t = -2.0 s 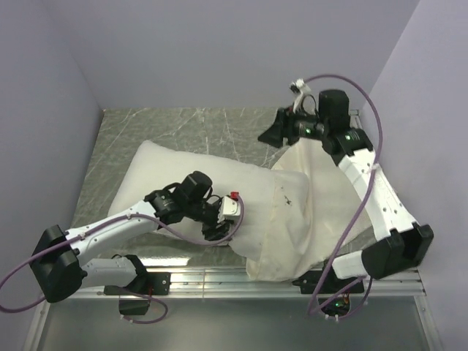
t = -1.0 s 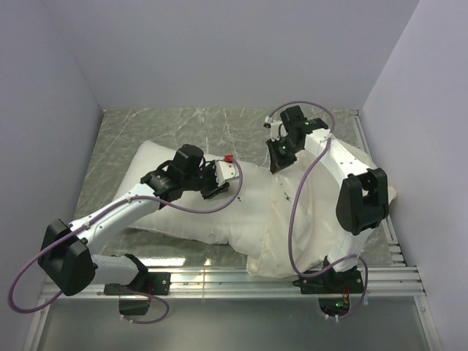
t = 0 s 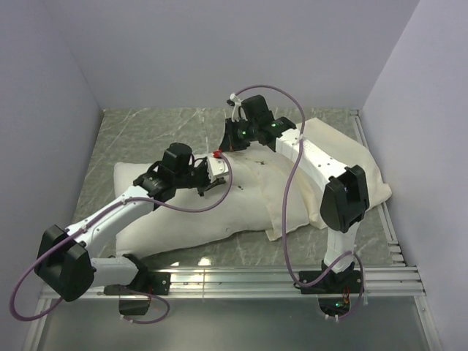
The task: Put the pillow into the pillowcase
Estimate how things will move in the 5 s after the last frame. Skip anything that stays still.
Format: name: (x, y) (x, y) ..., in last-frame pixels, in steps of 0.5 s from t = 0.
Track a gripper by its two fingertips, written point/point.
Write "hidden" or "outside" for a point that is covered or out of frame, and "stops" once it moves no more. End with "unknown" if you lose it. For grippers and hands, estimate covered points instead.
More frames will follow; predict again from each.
white pillow: (211, 196) (206, 186) (203, 179) (202, 177) (202, 177) (204, 176) (222, 161) (229, 165) (230, 175) (226, 179) (214, 220)
cream pillowcase: (307, 175) (293, 154) (285, 147) (284, 145) (284, 144) (284, 143) (296, 151) (303, 166) (306, 180) (307, 181) (300, 218)
robot's left gripper: (225, 181)/(225, 181) (221, 166)/(221, 166) (205, 150)/(214, 159) (215, 166)/(228, 190) (215, 180)/(229, 202) (228, 188)/(228, 188) (223, 136)/(223, 136) (227, 172)/(232, 175) (211, 148)/(222, 168) (197, 126)/(213, 138) (203, 175)/(210, 183)
robot's right gripper: (219, 150)/(219, 150) (195, 140)/(195, 140) (232, 139)/(244, 139) (267, 203)/(282, 196) (263, 197)/(274, 193) (262, 193)/(262, 193) (230, 169)/(230, 169) (239, 200)/(246, 192) (251, 122)/(266, 117) (240, 146)/(252, 145) (236, 146)/(250, 141)

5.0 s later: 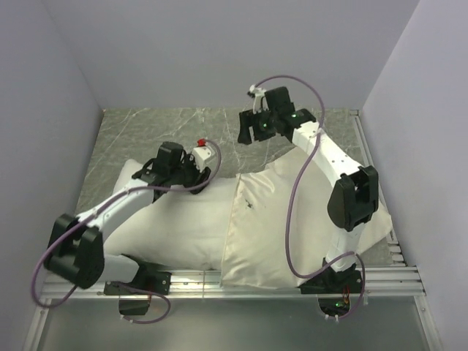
white pillow: (214, 222) (211, 225) (211, 225) (209, 212) (206, 203) (208, 197) (210, 183) (209, 179) stops
cream pillowcase: (300, 220) (299, 226) (298, 227) (300, 210) (298, 199) (296, 188) (285, 155) (273, 137) stops
robot's left gripper: (204, 177)/(210, 185) (203, 177)/(211, 188) (208, 181)/(211, 185) (219, 167)/(219, 167) (179, 152)/(194, 171) (204, 184)/(205, 185) (214, 160)/(214, 160) (191, 150)/(202, 156) (185, 153)/(202, 172) (196, 175)/(213, 196) (226, 195)/(238, 219)
robot's right gripper: (238, 142)/(253, 137) (240, 178)/(255, 176) (226, 174)/(226, 174) (207, 152)/(207, 152) (209, 141)/(209, 141) (196, 156)/(196, 156) (182, 129)/(182, 129) (227, 140)/(241, 137) (259, 204)/(276, 199) (252, 186)/(254, 185) (252, 189)/(252, 189)

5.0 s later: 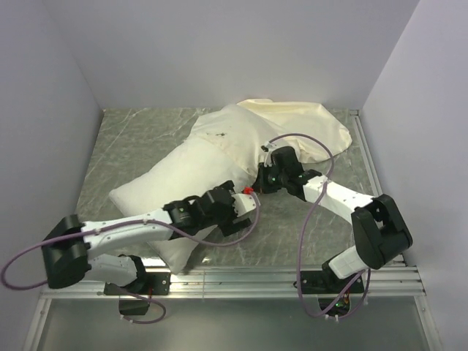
white pillow: (206, 178) (215, 161) (235, 156) (232, 168) (215, 165) (203, 152) (207, 153) (217, 158) (226, 168) (234, 187) (235, 185)
cream pillowcase: (273, 137) (287, 136) (307, 143) (295, 148) (284, 141) (255, 125) (257, 125) (268, 130) (280, 146) (286, 178) (282, 174)
robot's left gripper: (228, 196)/(239, 221) (227, 174)/(227, 174) (235, 136)/(235, 136) (233, 143)/(233, 143) (203, 137)/(205, 134) (141, 122)/(157, 119) (170, 144)/(182, 148) (180, 150)/(188, 152) (199, 154)/(199, 154) (190, 156)/(202, 158) (187, 190)/(196, 213)
robot's right gripper: (253, 189)/(253, 189) (249, 187)/(249, 187) (233, 153)/(233, 153) (227, 138)/(227, 138) (219, 128)/(219, 128) (217, 119)/(231, 116) (229, 148)/(242, 144) (233, 143)/(233, 143) (201, 170)/(201, 170) (220, 174)/(232, 164) (262, 197)/(277, 184)

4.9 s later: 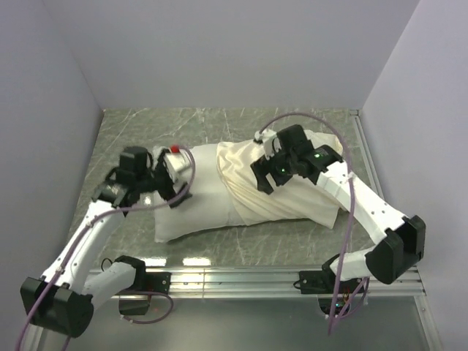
white pillow: (234, 187) (236, 179) (237, 166) (237, 159) (235, 159) (235, 159) (235, 160) (237, 161) (241, 166) (265, 154) (265, 175)
cream pillowcase: (282, 178) (281, 164) (281, 143) (281, 131) (279, 129) (279, 129) (279, 129) (281, 131) (288, 136) (316, 143) (321, 184)
robot's left gripper: (180, 172)/(192, 194) (202, 188)/(204, 191) (206, 174)/(218, 187) (204, 176)/(218, 191) (210, 181)/(223, 198) (215, 187)/(227, 206) (215, 187)/(227, 206) (217, 188)/(228, 208) (227, 196)/(239, 220) (239, 158)/(239, 158) (230, 150)/(230, 150)
robot's right gripper: (259, 188)/(275, 174) (251, 160)/(267, 148) (276, 184)/(290, 177) (261, 195)/(273, 187) (266, 188)/(271, 186) (270, 188)/(273, 186) (274, 184)/(274, 184) (274, 184)/(274, 184) (273, 193)/(273, 193) (255, 167)/(255, 167) (230, 153)/(230, 153)

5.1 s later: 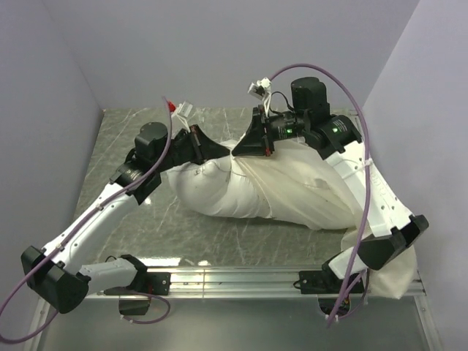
white pillow: (263, 181) (253, 168) (253, 165) (255, 166) (259, 165) (258, 163) (245, 161) (240, 159) (241, 158) (240, 156) (241, 152)
cream pillowcase: (320, 194) (304, 144) (292, 126) (291, 125) (294, 126) (293, 130) (280, 135) (270, 133) (262, 127) (263, 126) (266, 125)
robot's left gripper: (231, 152)/(231, 152) (194, 161)/(198, 155) (161, 161)/(178, 158) (200, 166)/(218, 180) (224, 173)/(224, 173) (224, 167)/(224, 167) (204, 132)/(204, 132) (193, 163)/(200, 160) (203, 159)/(221, 177) (224, 180)/(239, 202) (233, 179)/(233, 179)
robot's right gripper: (231, 152)/(231, 152) (209, 138)/(213, 134) (231, 113)/(243, 102) (239, 135)/(242, 133) (244, 134)/(244, 134) (234, 149)/(234, 149) (207, 137)/(207, 137) (193, 147)/(196, 146) (257, 173)/(272, 167) (263, 194)/(276, 192) (262, 187)/(262, 187)

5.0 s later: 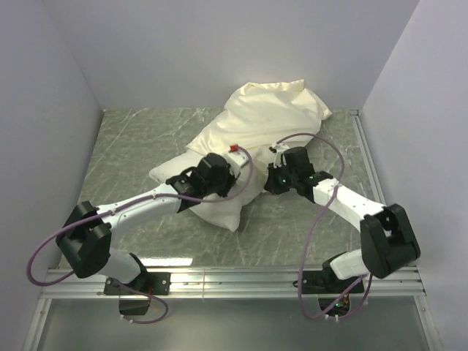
white pillow: (240, 154) (260, 134) (270, 153) (271, 165) (277, 166) (281, 166) (282, 166) stops
cream pillowcase: (264, 125) (297, 125) (302, 136) (303, 144) (304, 142) (301, 135) stops
robot's left gripper: (233, 182)/(233, 182) (232, 111)/(232, 111) (247, 161)/(259, 166) (180, 141)/(198, 152) (212, 181)/(220, 189) (213, 182)/(221, 199) (201, 161)/(213, 175) (224, 153)/(235, 168) (233, 151)/(240, 161) (232, 144)/(241, 156) (245, 148)/(254, 167)
robot's right gripper: (264, 188)/(264, 188) (227, 161)/(227, 161) (257, 180)/(257, 180) (282, 212)/(282, 212) (288, 207)/(288, 207) (305, 203)/(305, 203) (313, 190)/(313, 190) stops

